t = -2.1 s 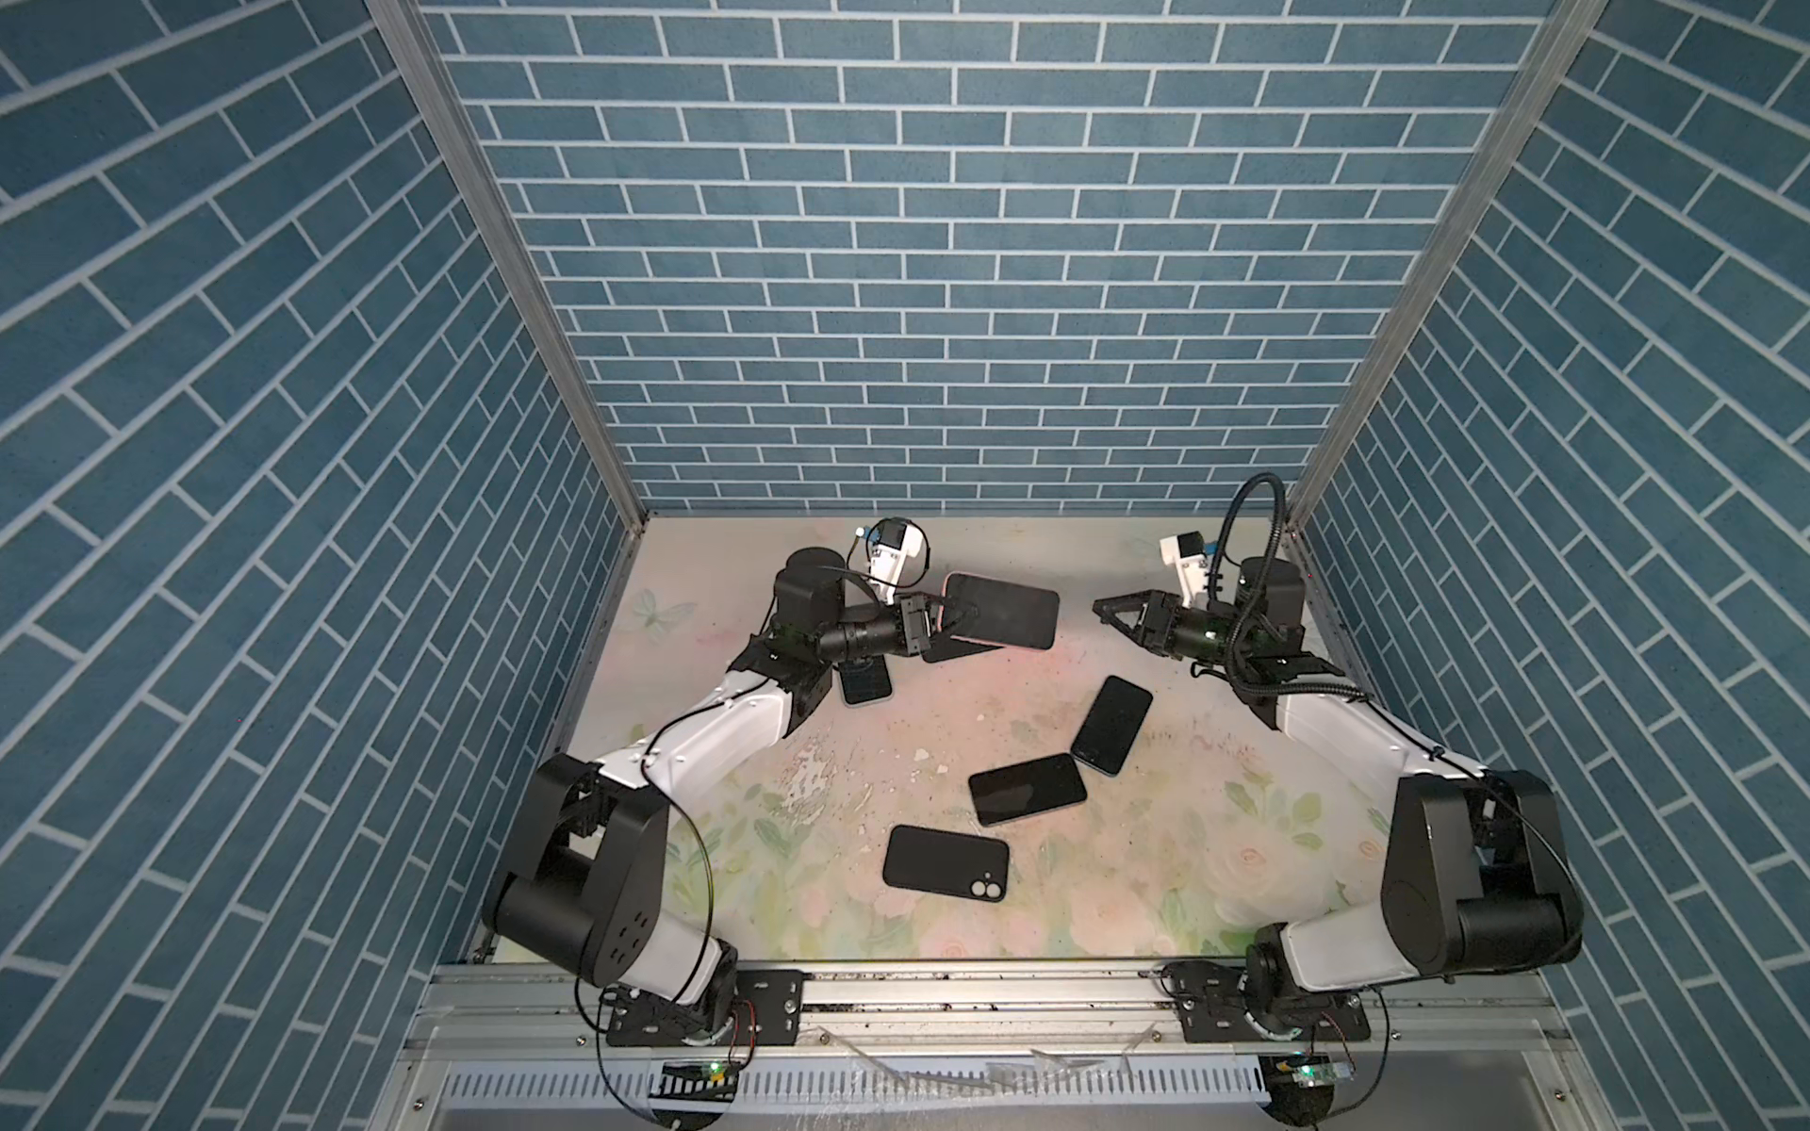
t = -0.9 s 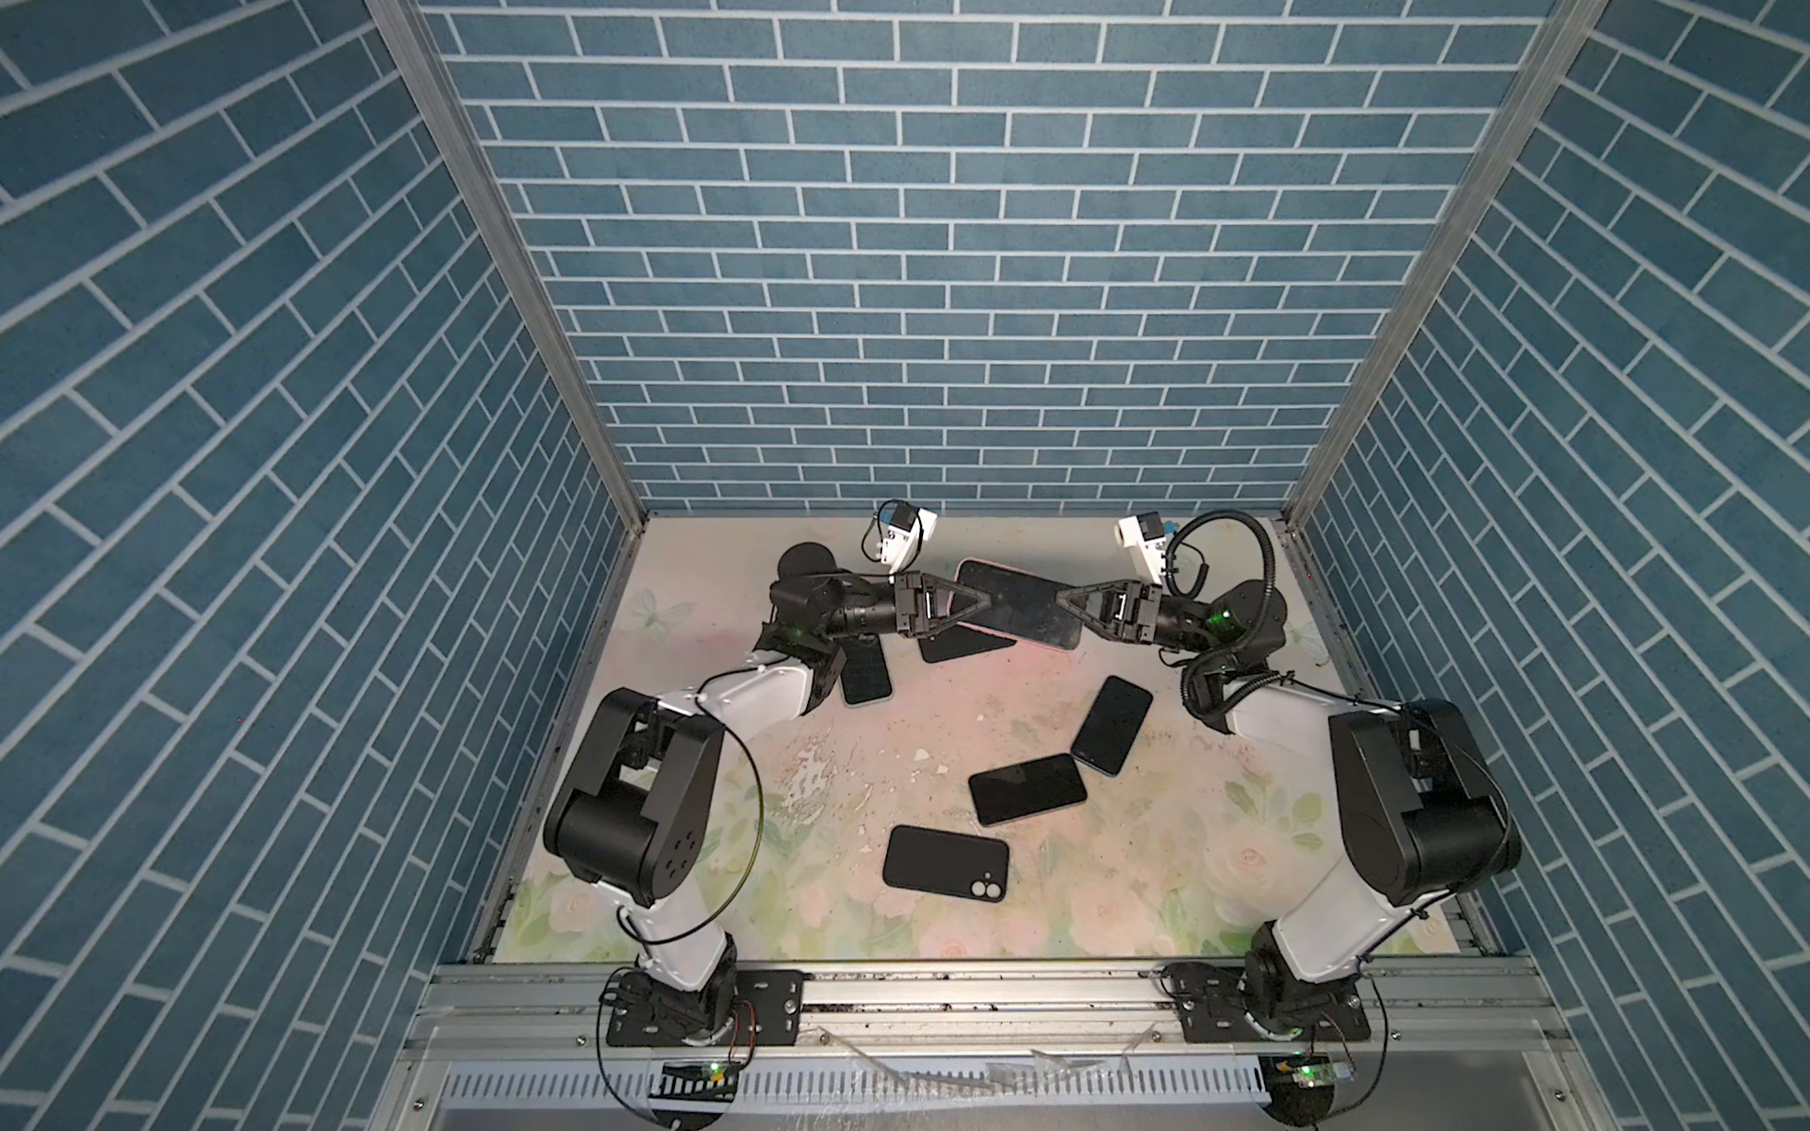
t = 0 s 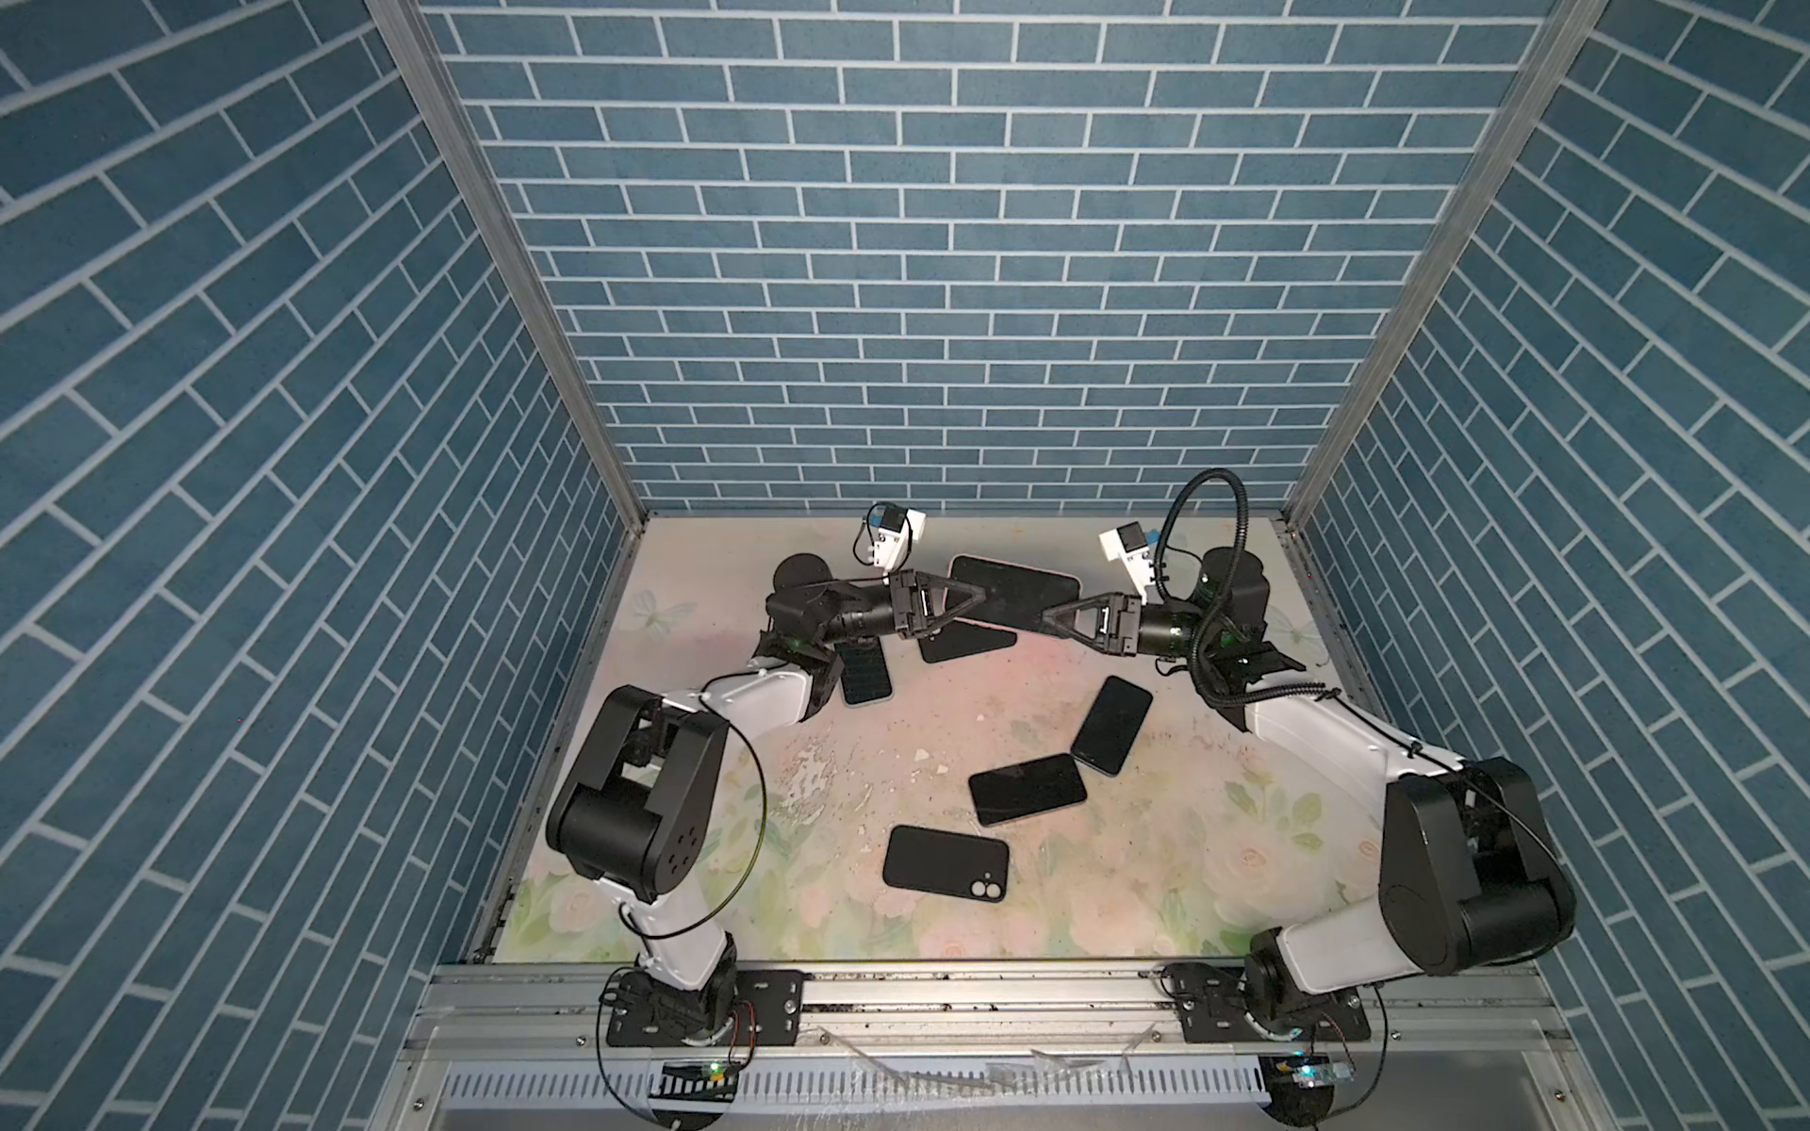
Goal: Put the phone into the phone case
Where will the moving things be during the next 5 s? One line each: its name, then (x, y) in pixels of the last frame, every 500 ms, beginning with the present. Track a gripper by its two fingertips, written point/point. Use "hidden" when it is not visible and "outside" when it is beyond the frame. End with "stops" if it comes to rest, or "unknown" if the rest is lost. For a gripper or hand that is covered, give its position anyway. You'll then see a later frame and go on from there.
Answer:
phone in pink-edged case: (1013, 594) (1012, 594) (1008, 599) (993, 626) (945, 683) (893, 732) (881, 721) stops
robot's left gripper: (983, 594)/(984, 593) (980, 593)/(980, 592) (979, 593)/(980, 592) (969, 617)/(969, 616) (927, 703)/(931, 701) (873, 741)/(877, 737) (851, 736)/(857, 728) (831, 729)/(845, 707) (768, 728)/(814, 690) (771, 686)/(825, 660) (806, 715)/(862, 692)
robot's right gripper: (1043, 616)/(1045, 618) (1039, 617)/(1039, 617) (1042, 615)/(1042, 620) (1045, 610)/(1048, 616) (1055, 625)/(1070, 631) (1049, 631)/(1065, 637) (1049, 631)/(1065, 638) (1050, 636)/(1066, 642) (1068, 633)/(1096, 639) (1139, 610)/(1198, 625) (1099, 636)/(1131, 646)

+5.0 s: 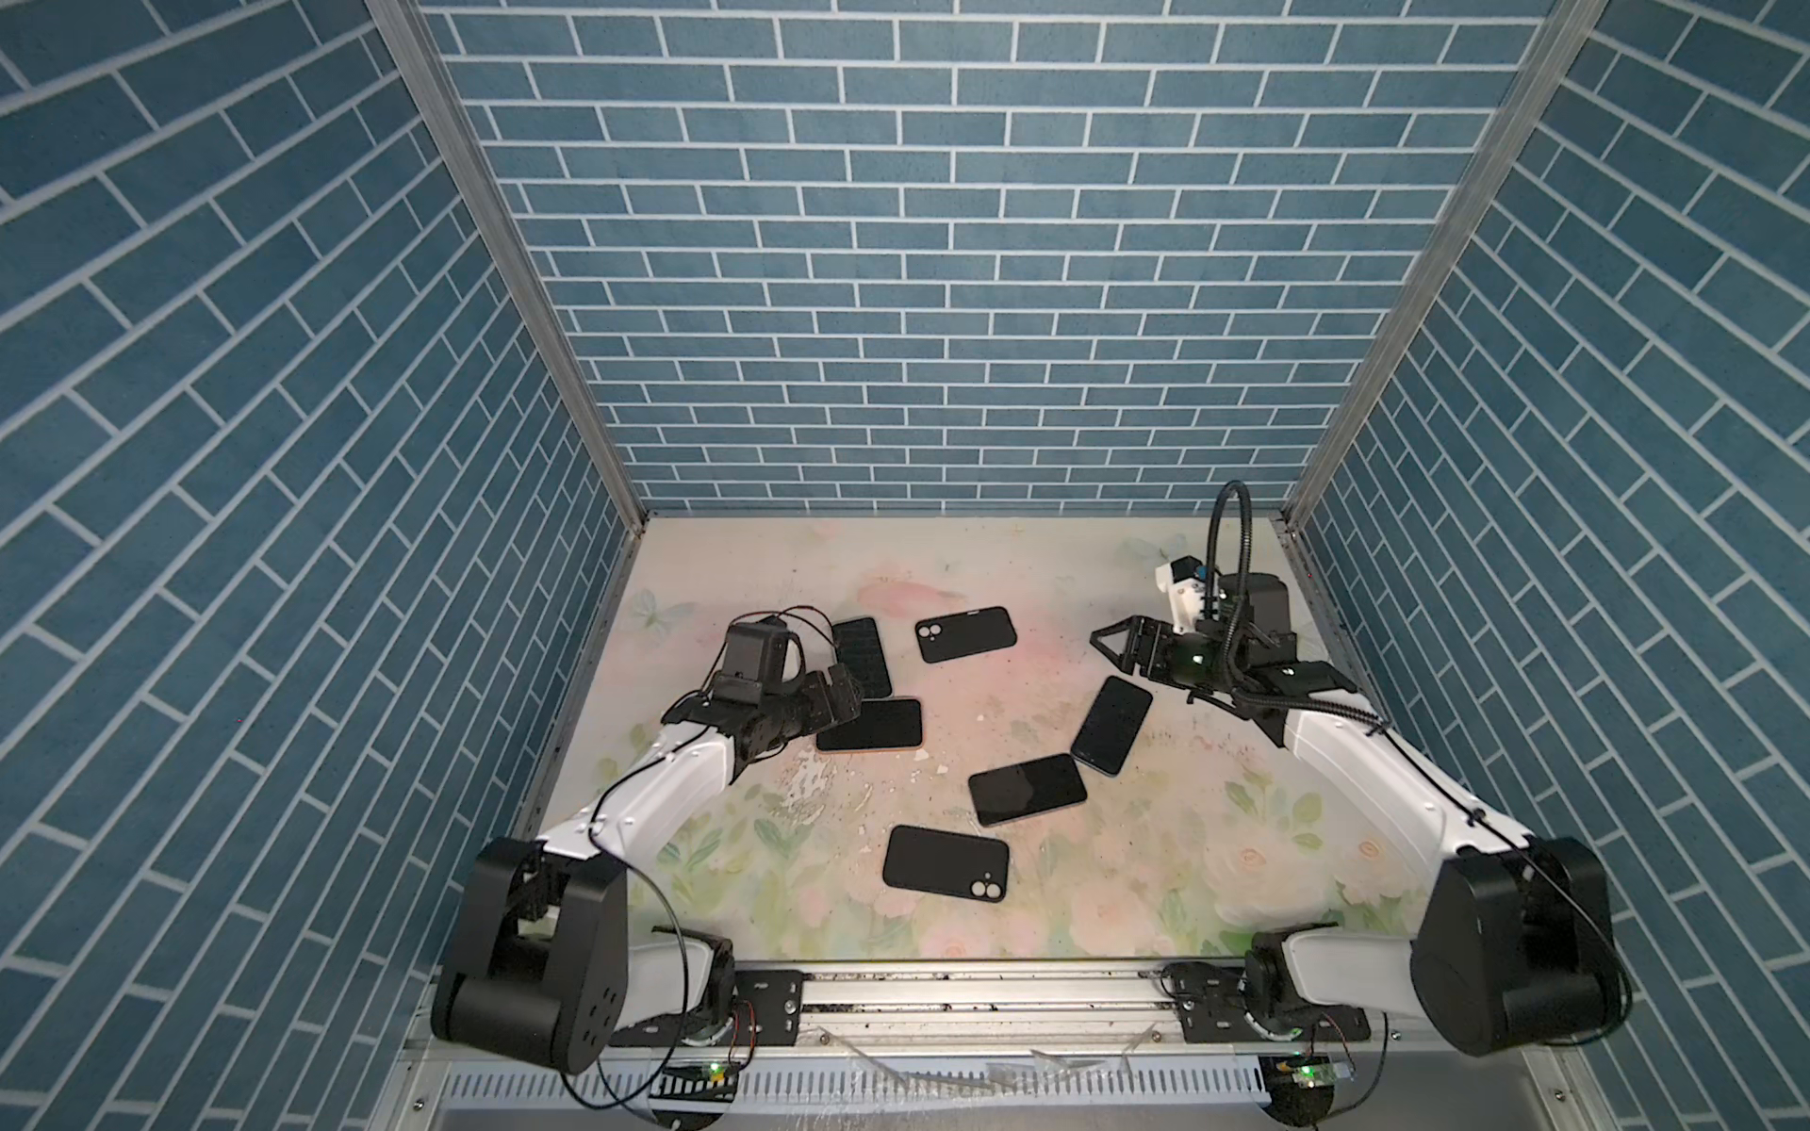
black phone: (1027, 789) (1027, 789) (1027, 789) (1027, 789) (1027, 789) (1027, 789) (1027, 789) (1027, 789) (1024, 780) (1021, 769) (1039, 741)
robot's left gripper: (805, 713)/(861, 691) (817, 679)/(872, 661) (835, 698)/(887, 683) (825, 672)/(885, 656) (848, 645)/(909, 636) (901, 738)/(957, 733) (960, 790)/(1013, 781) (964, 795)/(1016, 784) (966, 789)/(1016, 777) (967, 786)/(1016, 773) (952, 768)/(1002, 753)
robot's right gripper: (1093, 638)/(1125, 648) (1052, 647)/(1079, 655) (1054, 646)/(1083, 653) (1056, 649)/(1085, 656) (1064, 668)/(1095, 677) (1066, 729)/(1098, 739) (1068, 764)/(1100, 776) (1055, 774)/(1085, 787) (1047, 774)/(1069, 787) (1043, 751)/(1052, 757) (1054, 745)/(1056, 746)

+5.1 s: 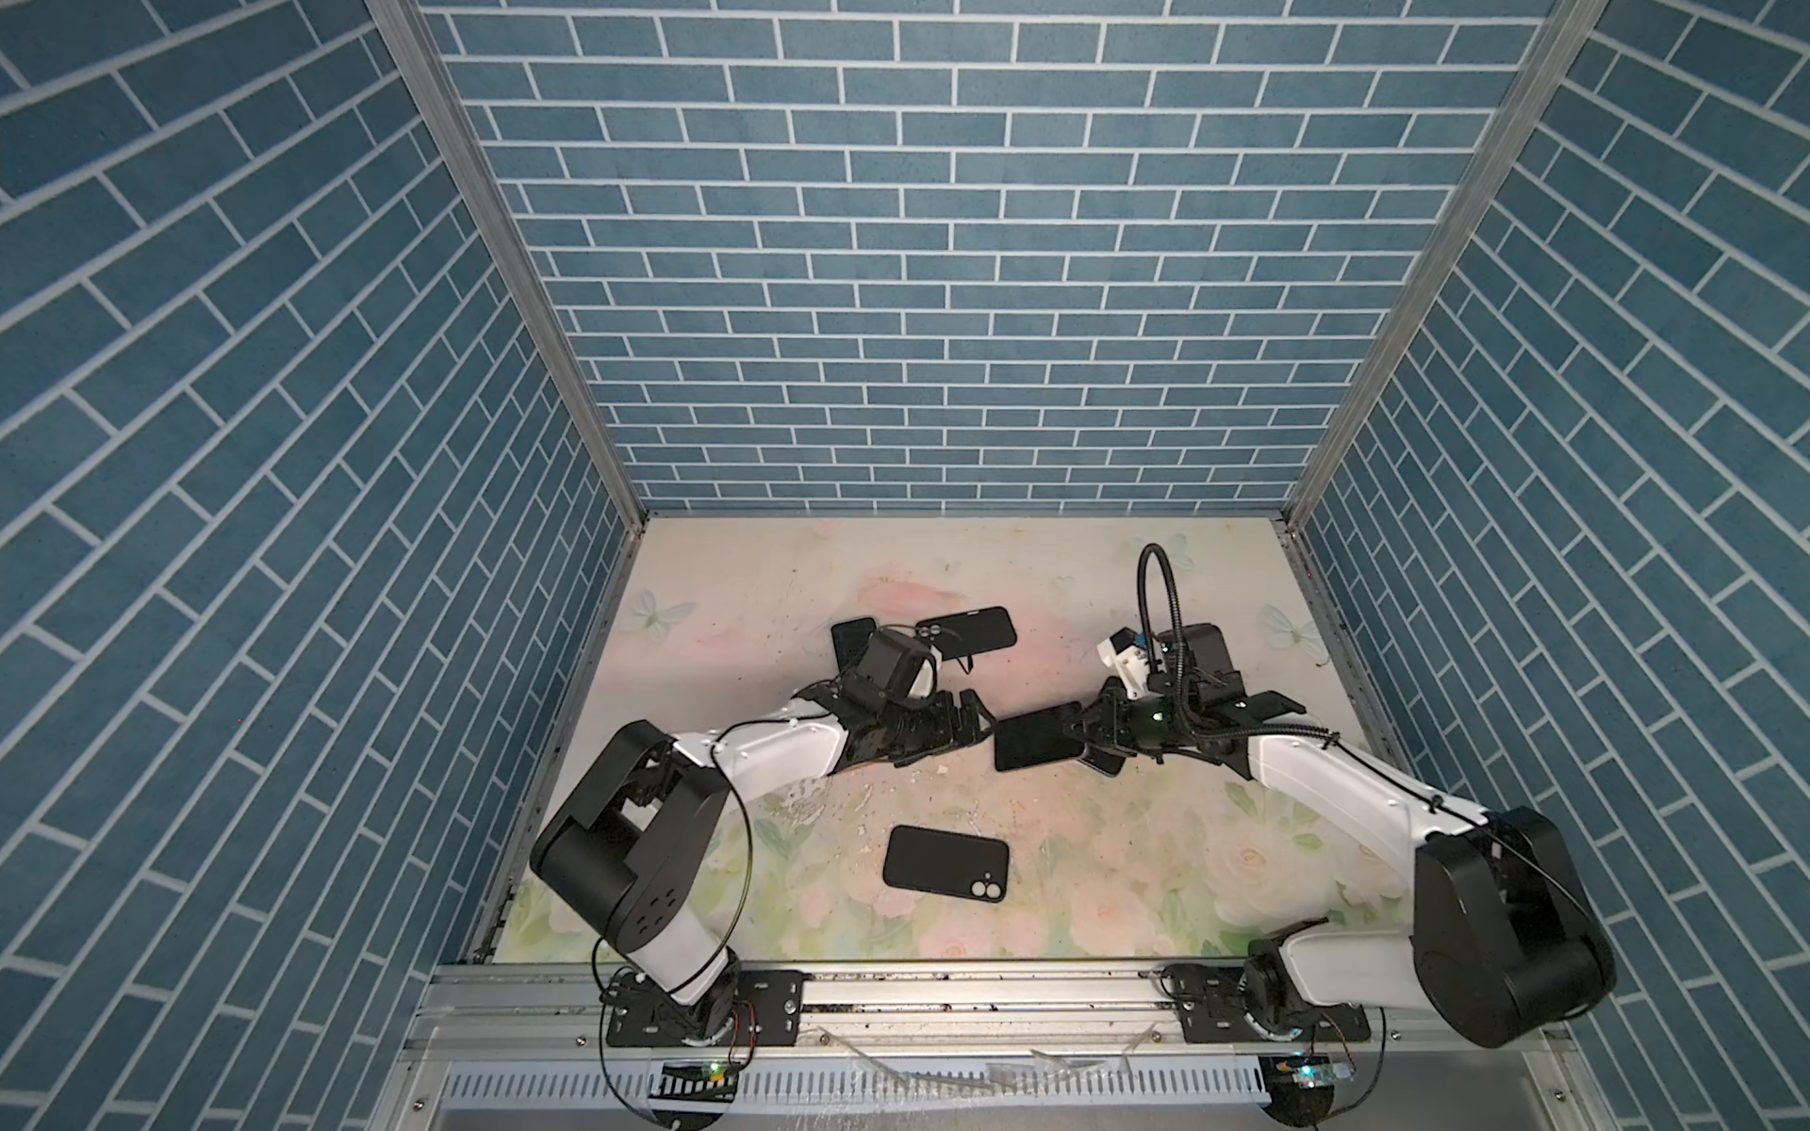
black phone: (1044, 735) (1103, 679) (1089, 679) (1083, 681) (1085, 681) (1096, 683) (1107, 677) stops
black phone case: (964, 633) (964, 633) (964, 633) (964, 633) (964, 635) (963, 638) (971, 655) (981, 670) stops
robot's left gripper: (944, 743)/(996, 726) (929, 609)/(987, 616) (931, 600)/(967, 626) (926, 601)/(955, 623) (950, 615)/(951, 616) (937, 642)/(939, 643) (963, 671)/(964, 671) (952, 677)/(993, 654) (918, 602)/(954, 613) (935, 628)/(962, 639) (954, 632)/(962, 637)
robot's right gripper: (1066, 728)/(1069, 729) (1112, 678)/(1116, 679) (1104, 677)/(1108, 677) (1100, 678)/(1103, 678) (1100, 678)/(1104, 679) (1110, 679)/(1113, 680) (1127, 673)/(1131, 674) stops

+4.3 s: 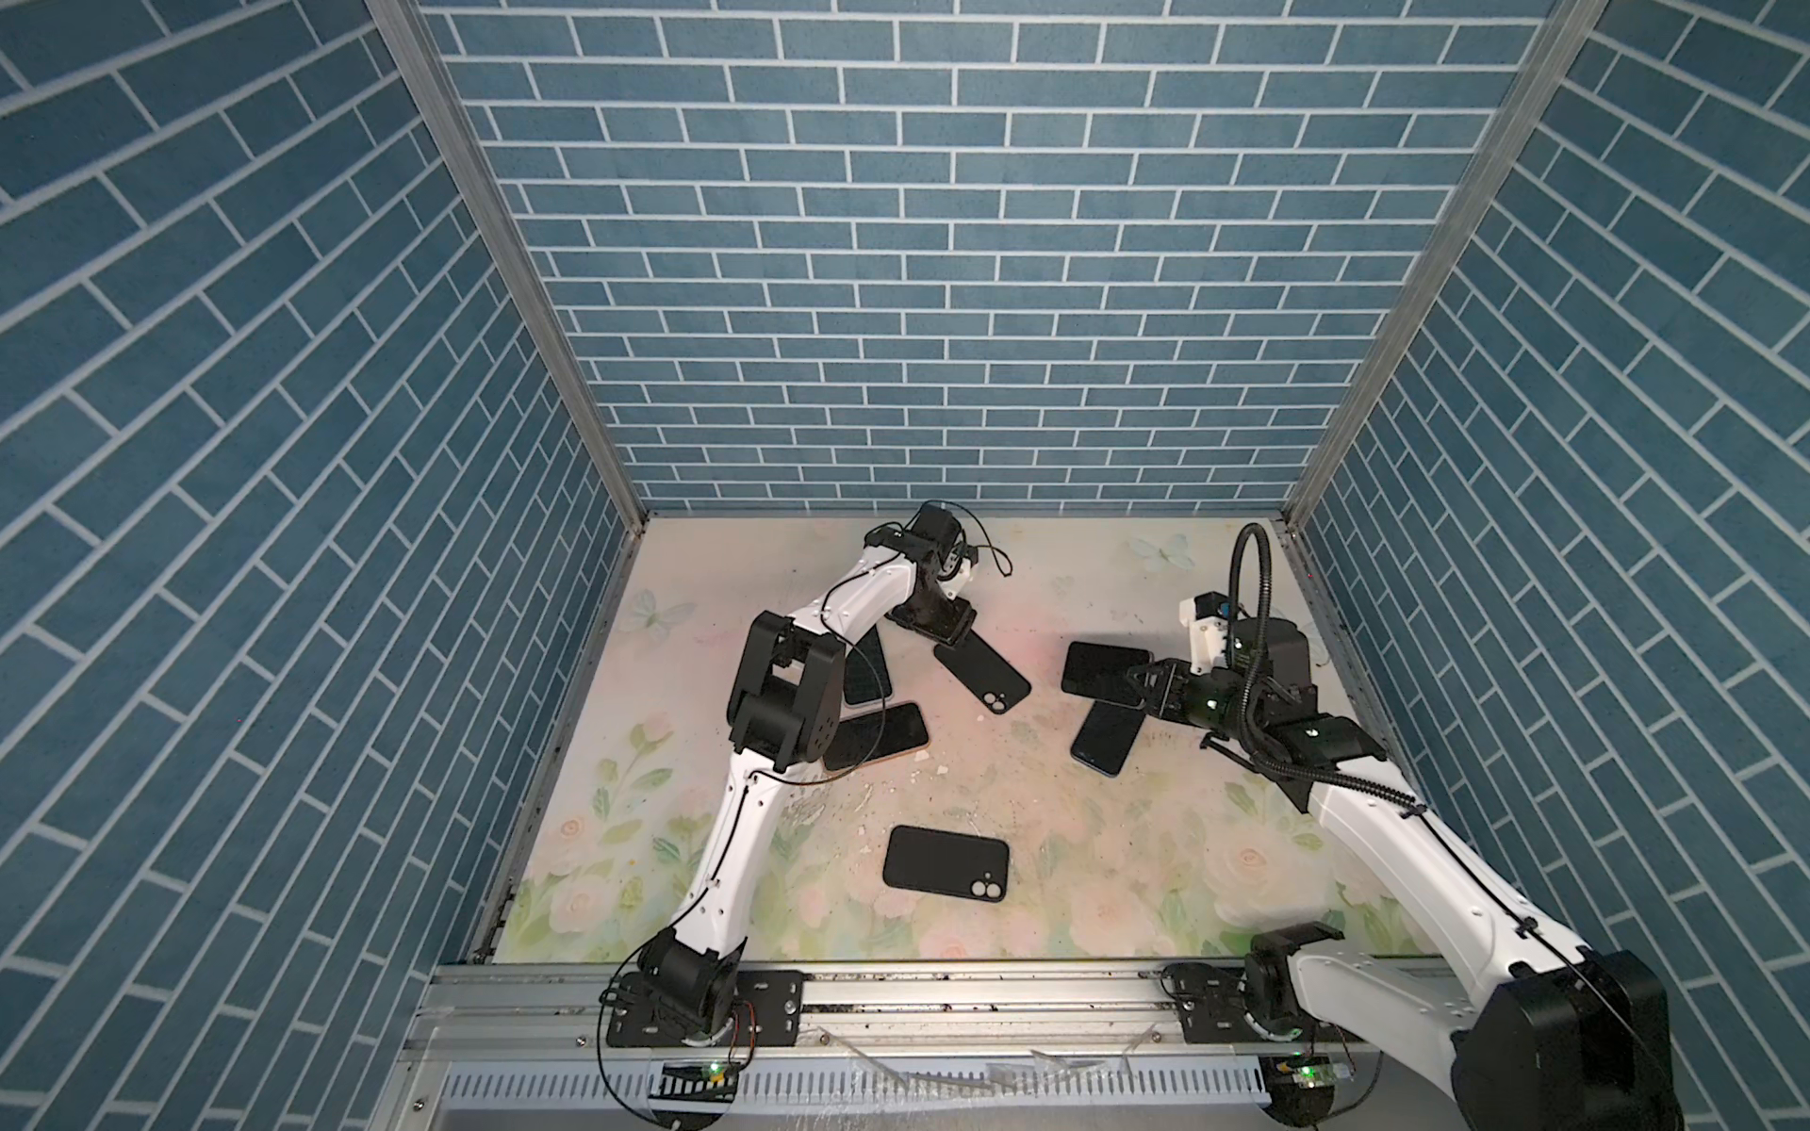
black phone: (1112, 673) (1110, 674) (1109, 675) (1087, 666) (1051, 650) (1015, 633) (996, 646) (981, 657) (981, 663) stops
robot's left gripper: (932, 628)/(965, 642) (943, 629)/(959, 639) (956, 633)/(958, 634) (925, 659)/(927, 659) (921, 662)/(945, 658) (889, 631)/(934, 615) (913, 658)/(951, 635) (927, 663)/(962, 639) stops
robot's right gripper: (1132, 673)/(1135, 674) (1132, 673)/(1135, 674) (1132, 674)/(1135, 674) (1114, 671)/(1117, 672) (1092, 649)/(1095, 650) (1036, 627)/(1038, 628) (1008, 643)/(1010, 644) (1008, 647)/(1010, 649) (1009, 653)/(1012, 655) (1012, 668)/(1021, 673) (1013, 676)/(1029, 681)

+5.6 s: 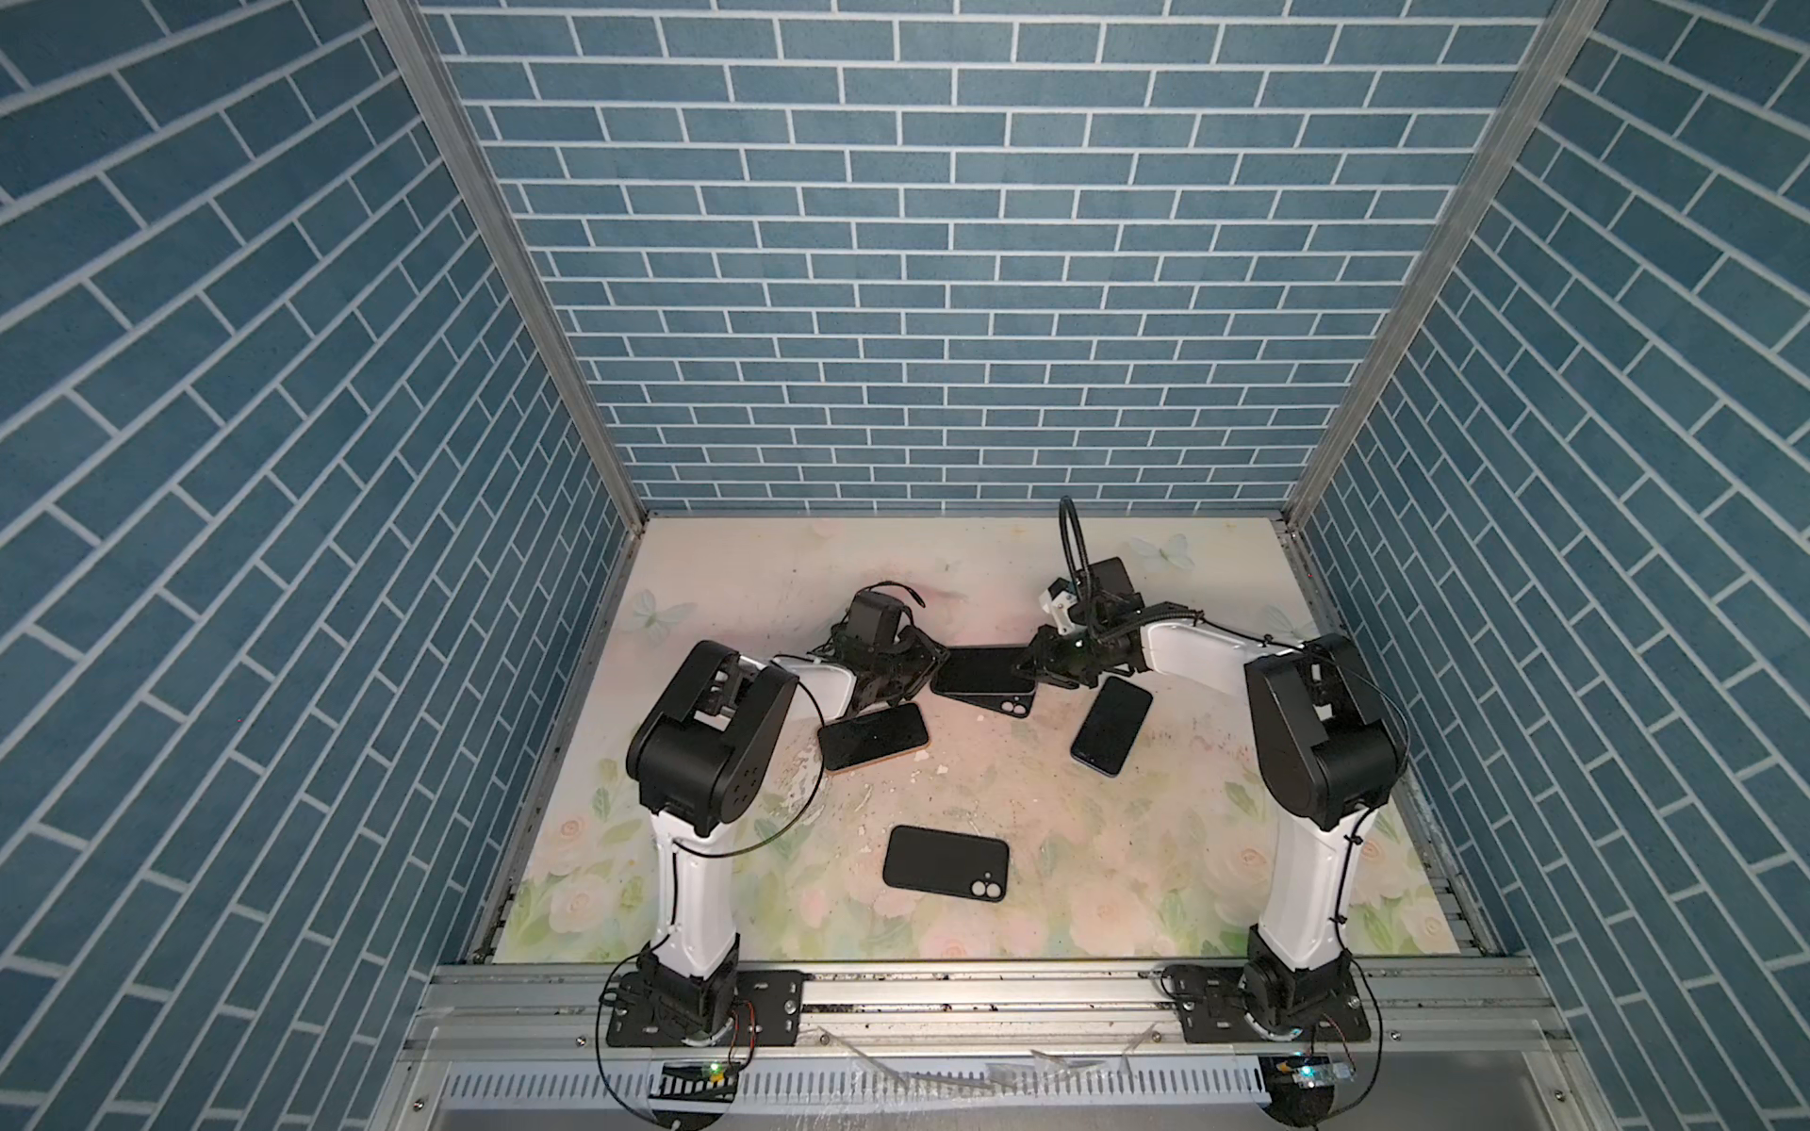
robot's left gripper: (933, 670)/(949, 652) (935, 672)/(951, 653) (936, 673)/(951, 654) (935, 677)/(951, 660) (949, 685)/(966, 669) (961, 695)/(978, 679) stops
robot's right gripper: (1015, 671)/(1026, 675) (1023, 688)/(1039, 694) (1030, 692)/(1063, 700) (1012, 689)/(1040, 700) (1019, 659)/(1047, 670) (1040, 665)/(1070, 670) (1040, 683)/(1062, 684) (1038, 685)/(1063, 685) (1035, 683)/(1064, 682) (1024, 666)/(1045, 665) (1029, 673)/(1047, 671)

